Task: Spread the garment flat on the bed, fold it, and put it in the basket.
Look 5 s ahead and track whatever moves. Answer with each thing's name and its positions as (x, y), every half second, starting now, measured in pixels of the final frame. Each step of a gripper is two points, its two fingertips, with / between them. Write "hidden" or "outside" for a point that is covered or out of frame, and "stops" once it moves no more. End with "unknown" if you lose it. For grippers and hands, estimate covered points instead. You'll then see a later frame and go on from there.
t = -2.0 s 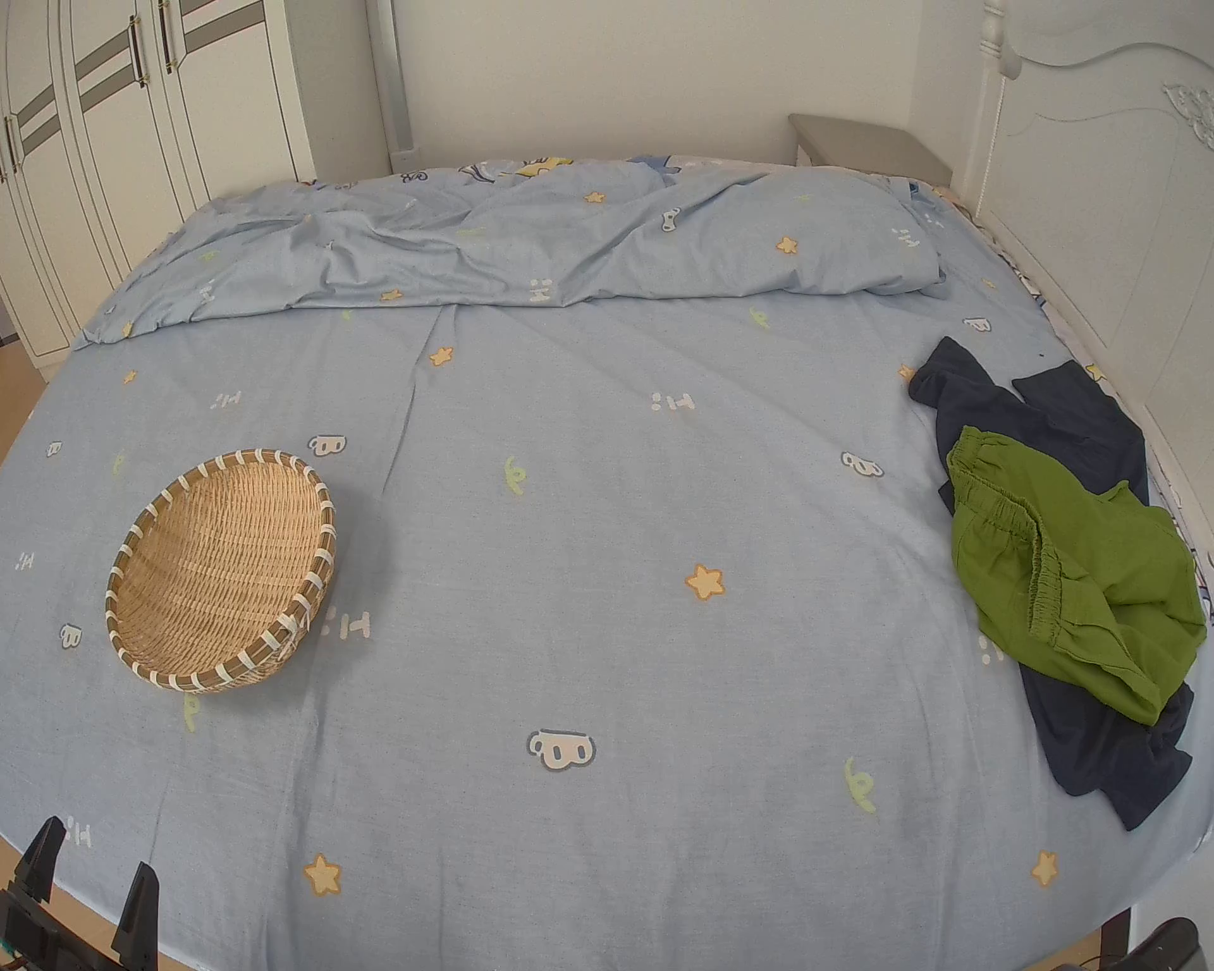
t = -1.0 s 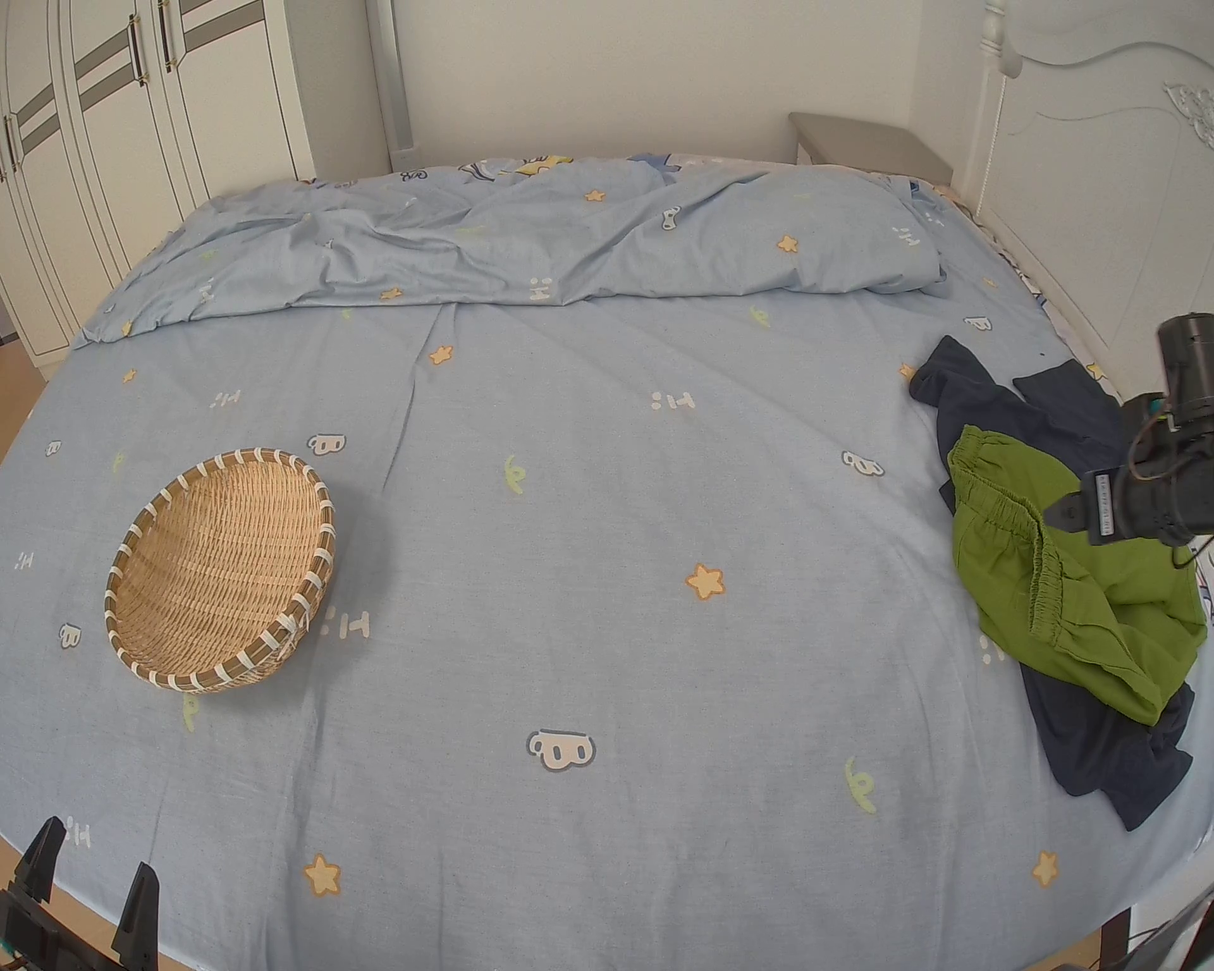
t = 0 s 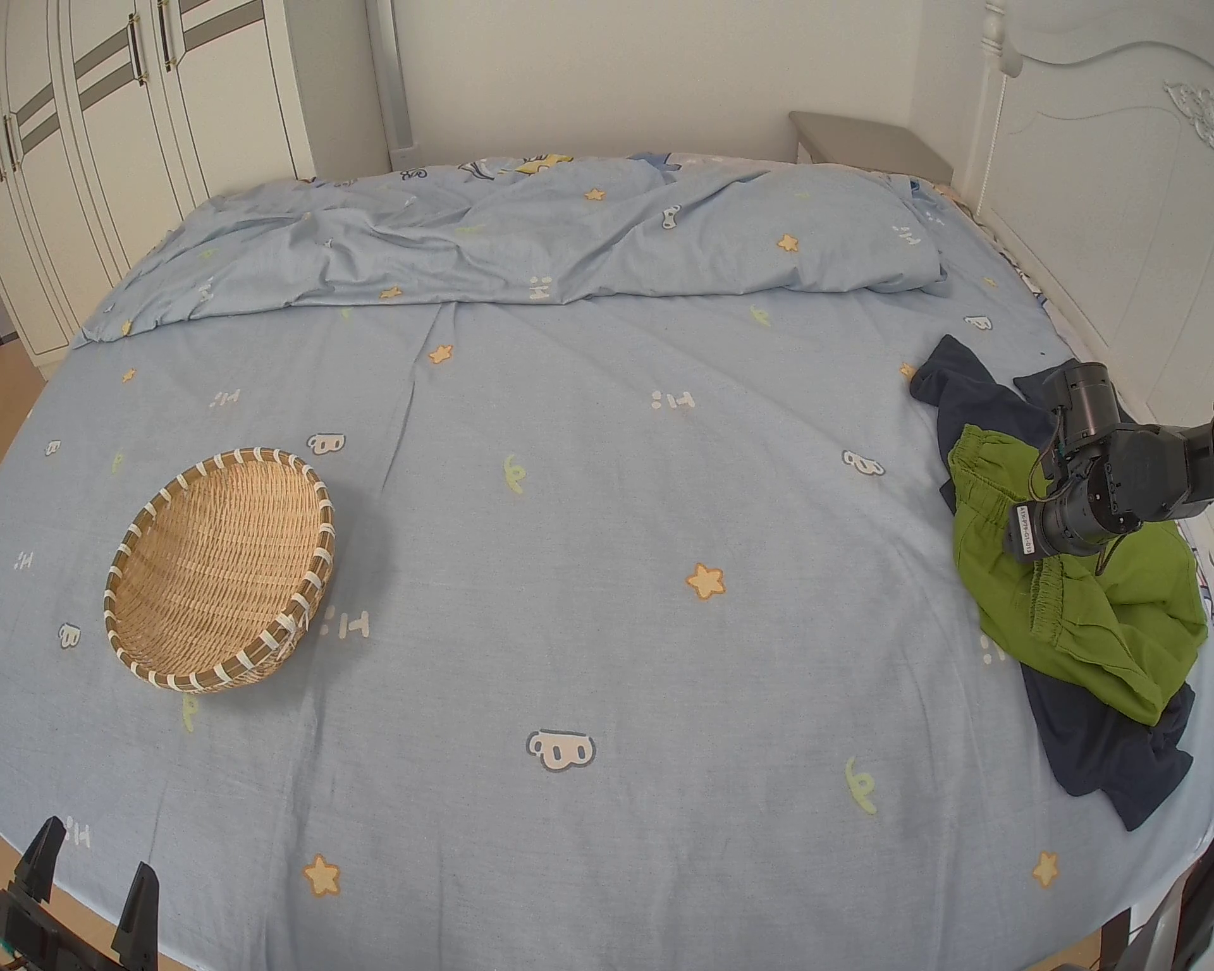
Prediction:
green drawstring shorts: (1074, 571) (1075, 569) (1083, 517) (971, 541) (870, 605) (778, 674) (742, 702) stops
robot's left gripper: (55, 814)/(141, 862) (55, 814)/(141, 862) (55, 814)/(141, 862) (55, 814)/(141, 862) (55, 814)/(141, 862) (55, 814)/(141, 862) (55, 814)/(141, 862) (51, 809)/(143, 863) outside/(48, 806) (204, 709)/(236, 765) (402, 746)/(455, 773)
robot's right gripper: (1002, 546)/(1059, 530) (1030, 539)/(1038, 537) (1028, 466)/(1038, 468) (898, 400)/(910, 406) (558, 558)/(577, 560) (456, 658)/(606, 649) (667, 615)/(786, 627) (910, 613)/(961, 645) (924, 610)/(972, 641) (900, 645)/(948, 664) (899, 681)/(947, 687)

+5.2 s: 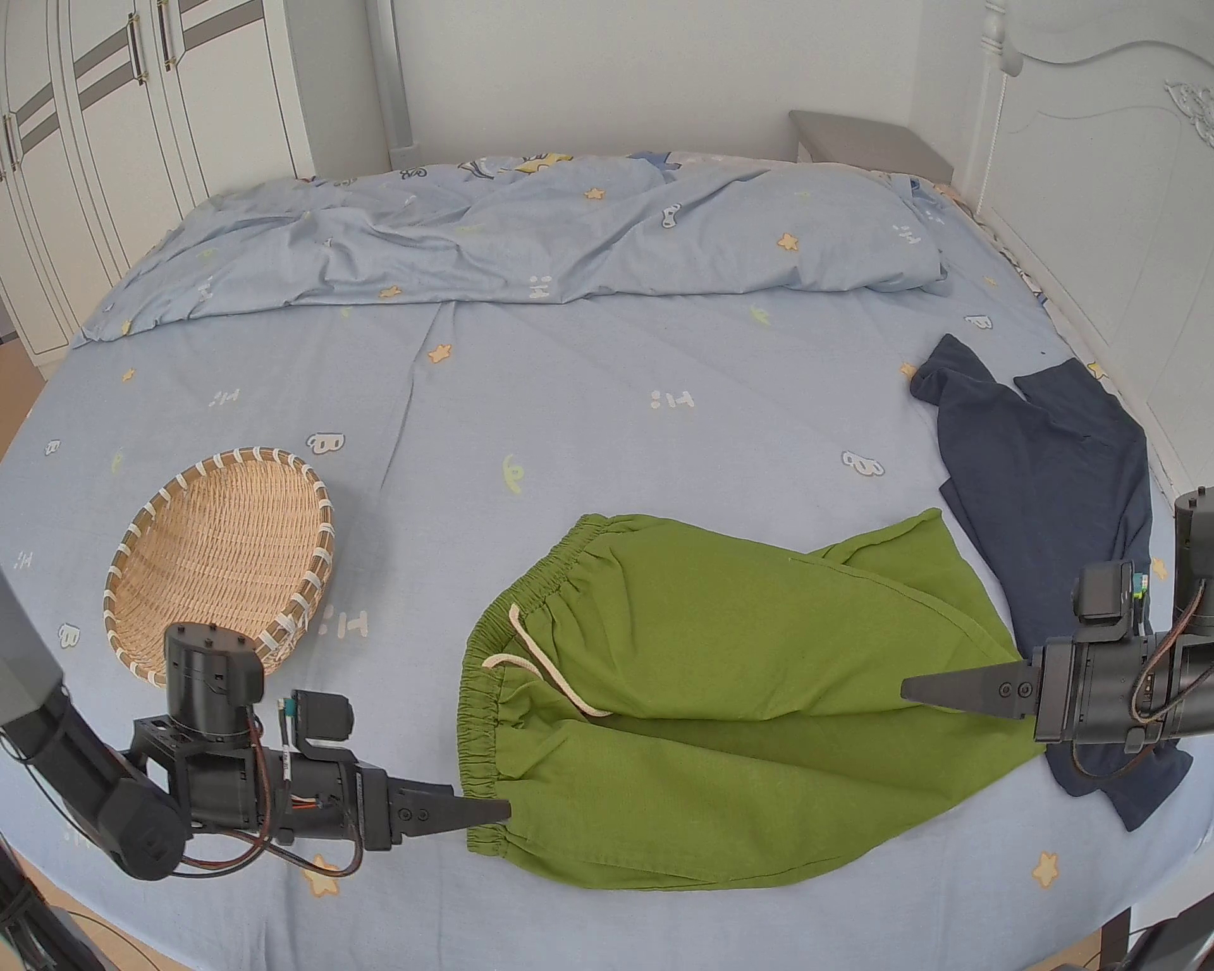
green drawstring shorts: (742, 702) (742, 702) (742, 702) (722, 705) (679, 712) (654, 718) (645, 720) stops
robot's left gripper: (447, 785)/(499, 803) (472, 830)/(526, 841) (491, 824)/(532, 832) (473, 820)/(478, 819) (395, 848)/(399, 845) (351, 833)/(355, 830) (339, 825)/(343, 822) stops
robot's right gripper: (898, 692)/(946, 693) (897, 703)/(945, 701) (897, 704)/(945, 701) (898, 708)/(946, 708) (913, 775)/(967, 774) (945, 820)/(994, 817) (922, 824)/(961, 826) (907, 837)/(940, 844) (903, 835)/(936, 845) (916, 838)/(927, 842) (925, 847)/(928, 848)

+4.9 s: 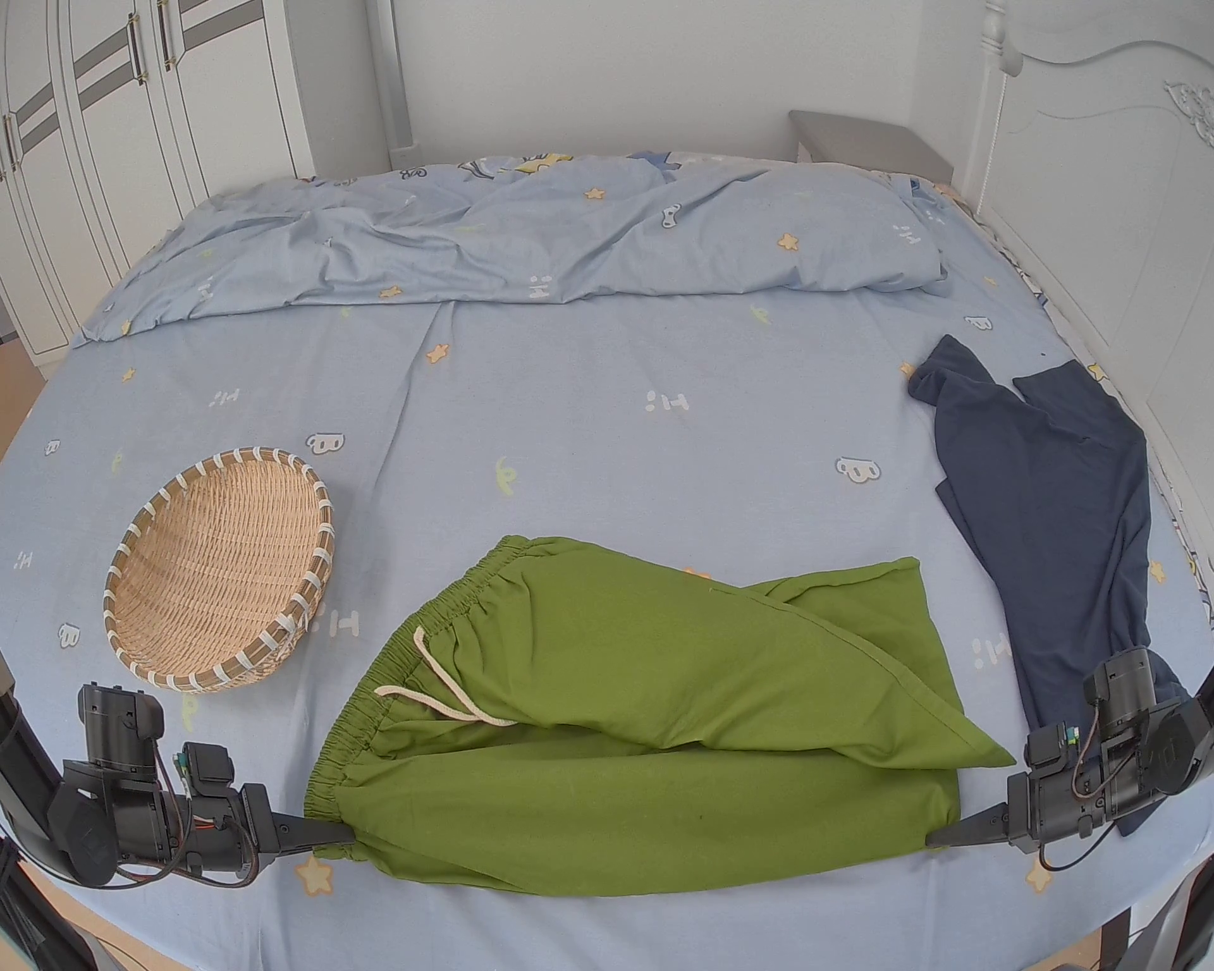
green drawstring shorts: (641, 723) (641, 753) (641, 779) stops
robot's left gripper: (340, 829)/(344, 825) (342, 887)/(346, 883) (316, 898)/(321, 897) (317, 906)/(324, 905) (285, 904)/(337, 894) (223, 768)/(272, 754) (320, 568)/(377, 532) (427, 558)/(488, 520) (444, 584)/(507, 551) (480, 592)/(506, 582) (476, 579)/(481, 576)
robot's right gripper: (922, 842)/(926, 843) (941, 871)/(945, 873) (952, 884)/(956, 885) (950, 893)/(955, 894) (932, 885)/(972, 894) (991, 799)/(1025, 799) (1039, 643)/(1068, 644) (1003, 671)/(1033, 664) (988, 689)/(1020, 679) stops

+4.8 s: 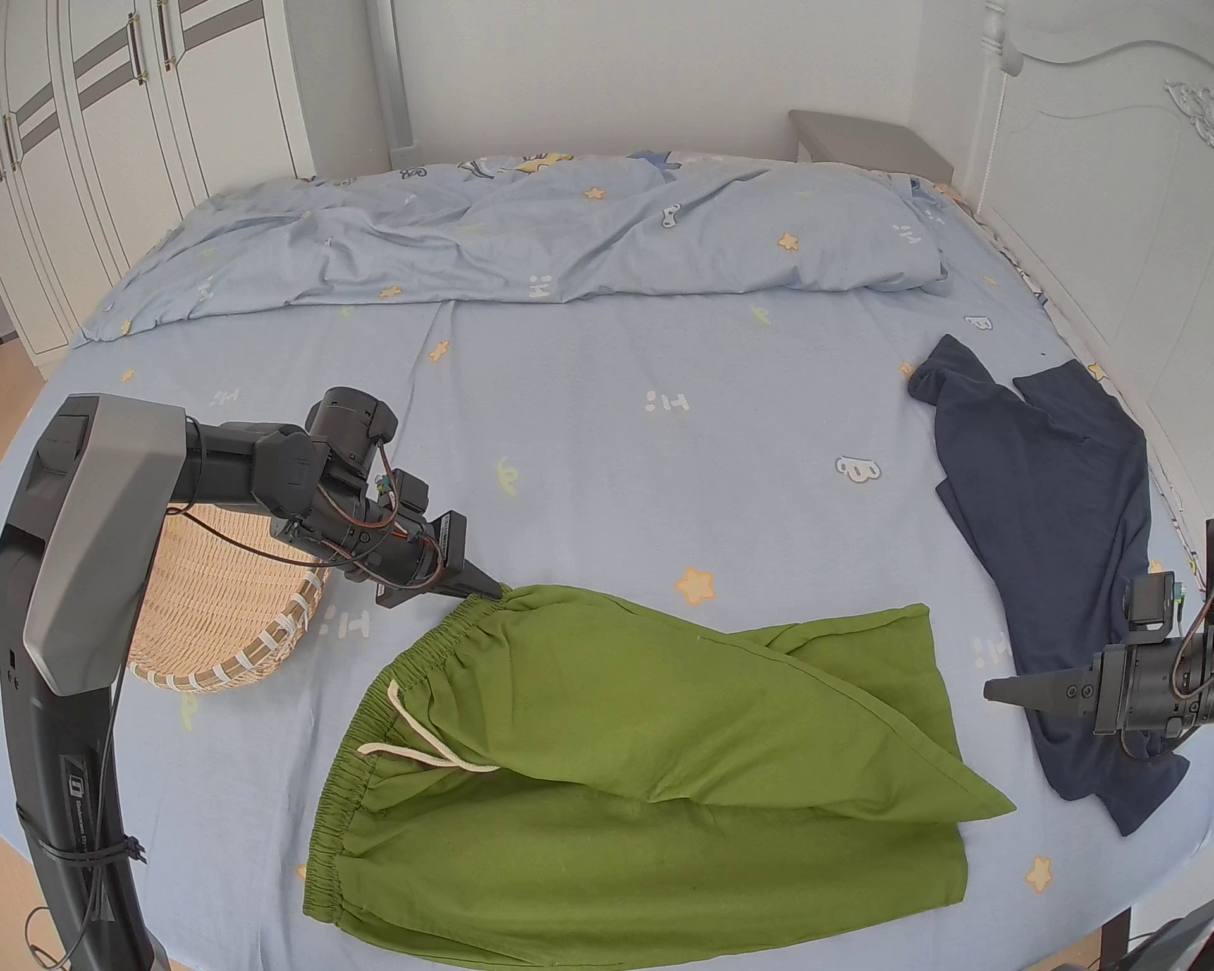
green drawstring shorts: (639, 785) (632, 774) (626, 766) (626, 766) (626, 766) (626, 766) (628, 762) (637, 752) (646, 736) (651, 715) (649, 689)
robot's left gripper: (488, 589)/(493, 587) (441, 554)/(446, 551) (425, 539)/(430, 536) (422, 536)/(427, 533) (423, 537)/(428, 534) (422, 536)/(427, 533) (411, 532)/(416, 529) (400, 524)/(405, 520) (389, 515)/(394, 511) (375, 502)/(380, 499) (364, 462)/(369, 459)
robot's right gripper: (982, 693)/(1015, 685) (983, 692)/(1016, 684) (964, 706)/(1001, 708) (937, 723)/(977, 731) (937, 719)/(977, 731) (946, 724)/(949, 725) (955, 697)/(957, 697) (1003, 665)/(1005, 666) (1039, 653)/(1040, 652) (981, 513)/(983, 514) (925, 414)/(927, 415)

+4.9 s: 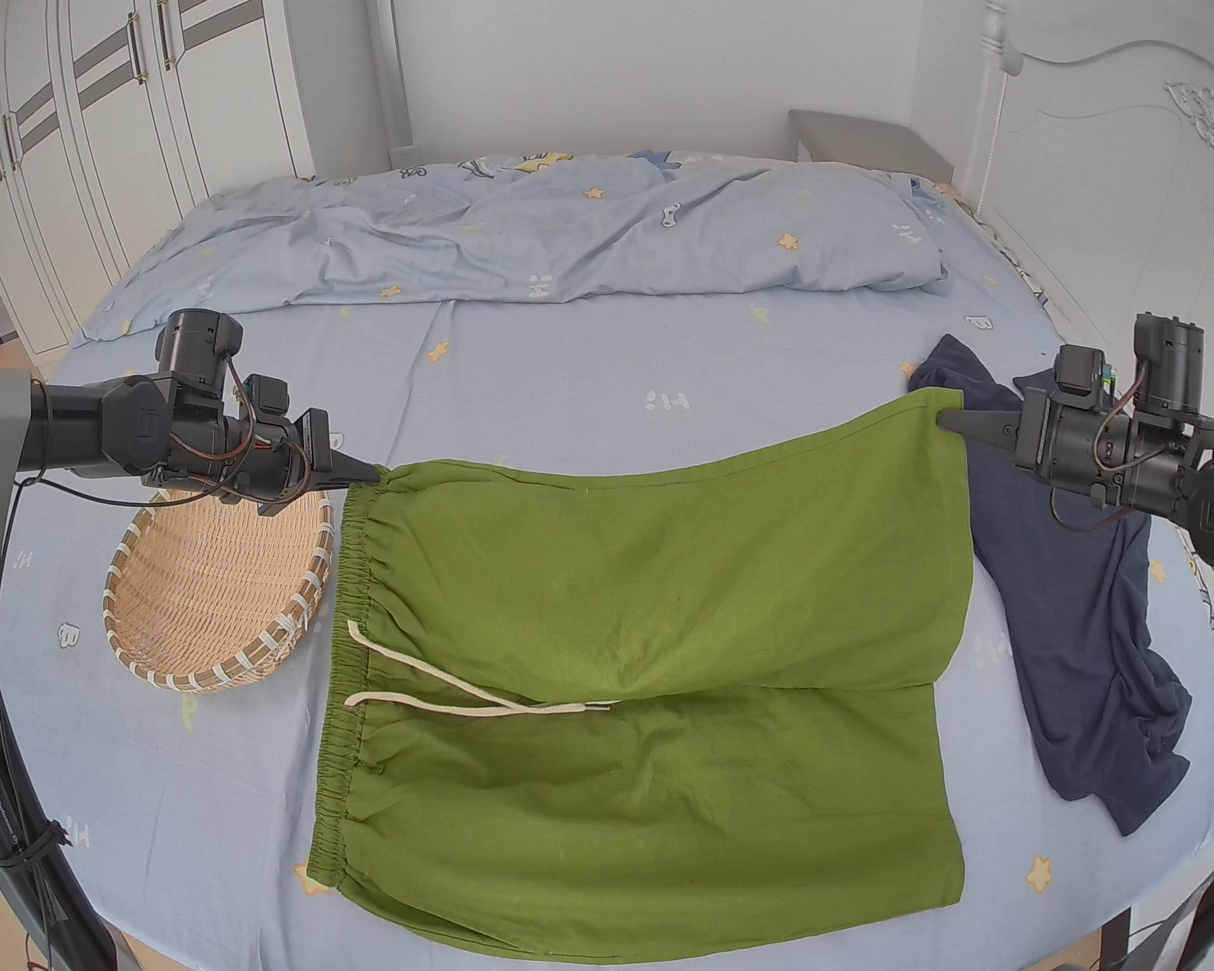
green drawstring shorts: (651, 692) (645, 675) (642, 667) (639, 659) (637, 655) (641, 670) (643, 681) stops
robot's left gripper: (365, 471)/(370, 469) (362, 457)/(366, 454) (352, 429)/(356, 426) (354, 432)/(358, 429) (357, 435)/(361, 432) (352, 443)/(371, 431) (341, 452)/(394, 420) (338, 459)/(390, 411) (319, 693)/(360, 634) (308, 829)/(343, 800) (306, 834)/(345, 811)
robot's right gripper: (933, 421)/(935, 422) (899, 390)/(901, 391) (886, 365)/(888, 366) (873, 377)/(876, 378) (868, 393)/(870, 394) (863, 409)/(866, 410) (845, 403)/(890, 422) (880, 451)/(928, 473) (932, 589)/(979, 605) (950, 666)/(993, 666) (936, 752)/(980, 740)

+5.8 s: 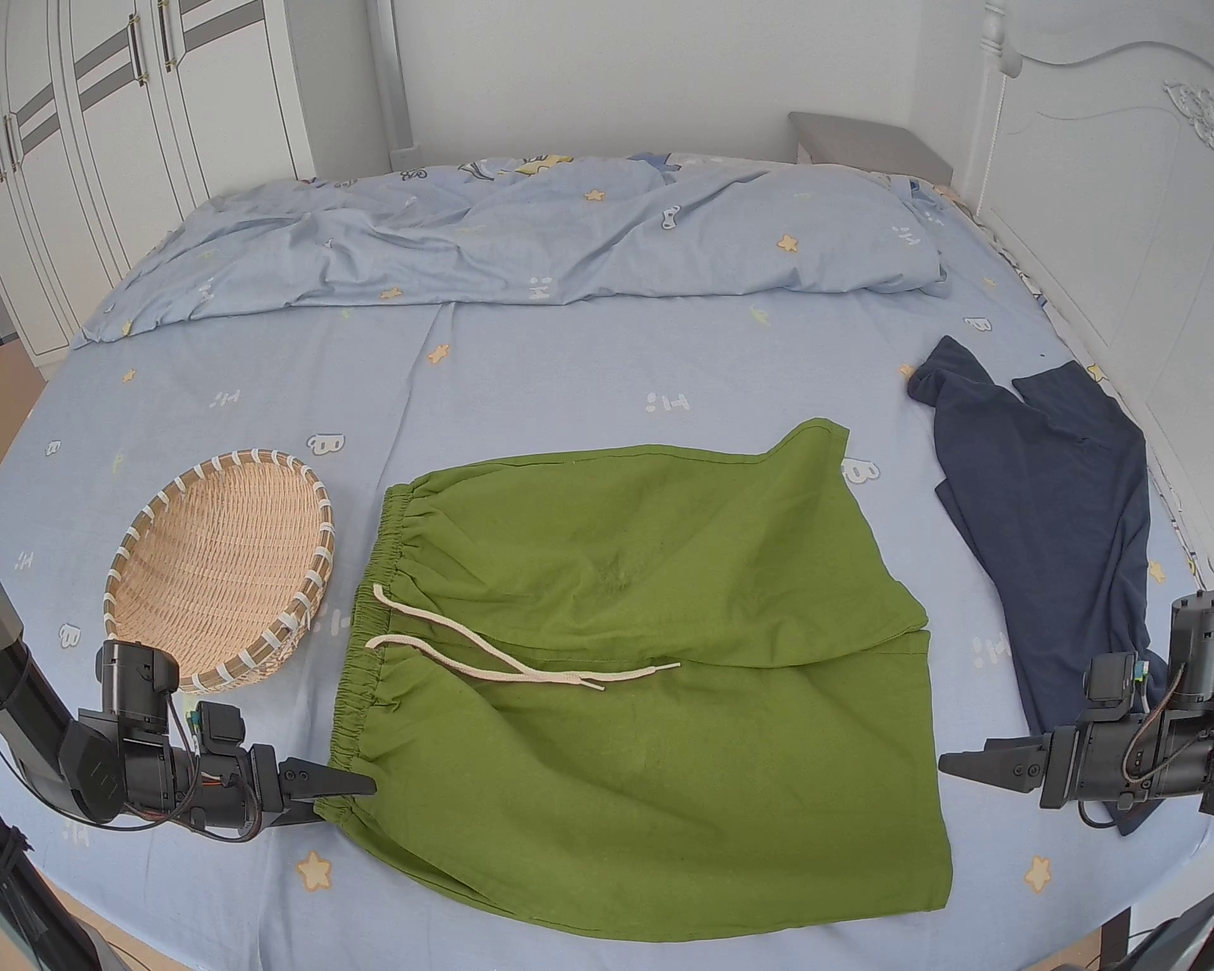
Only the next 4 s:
green drawstring shorts: (643, 683) (641, 687) (638, 691) (634, 693) (632, 694) (632, 694) (632, 698) (634, 730) (634, 740)
robot's left gripper: (329, 803)/(365, 779) (341, 803)/(345, 800) (307, 834)/(311, 832) (306, 840)/(309, 838) (305, 840)/(309, 838) (302, 835)/(306, 833) (303, 842)/(307, 840) (301, 886)/(305, 884) (296, 915)/(300, 912)
robot's right gripper: (936, 765)/(979, 749) (935, 780)/(980, 764) (926, 875)/(973, 856) (899, 925)/(941, 910) (877, 919)/(921, 906) (892, 915)/(906, 912) (902, 927)/(907, 927) outside (959, 942)/(963, 941)

